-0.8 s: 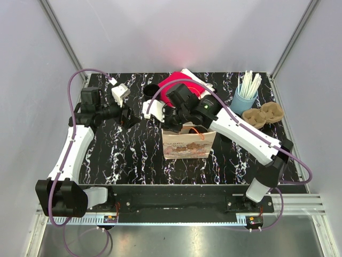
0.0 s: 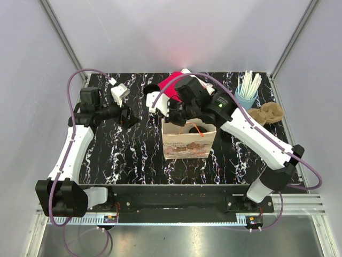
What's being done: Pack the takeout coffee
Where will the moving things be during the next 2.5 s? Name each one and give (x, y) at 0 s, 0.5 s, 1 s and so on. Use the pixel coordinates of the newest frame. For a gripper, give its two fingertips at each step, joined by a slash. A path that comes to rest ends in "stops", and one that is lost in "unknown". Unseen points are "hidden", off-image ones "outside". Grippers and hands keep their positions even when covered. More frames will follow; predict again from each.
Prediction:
robot's right gripper: (165, 119)/(165, 119) (163, 106)/(163, 106) (157, 108)/(157, 108) (161, 118)/(162, 115) (168, 116)/(171, 99) (200, 97)/(215, 77)

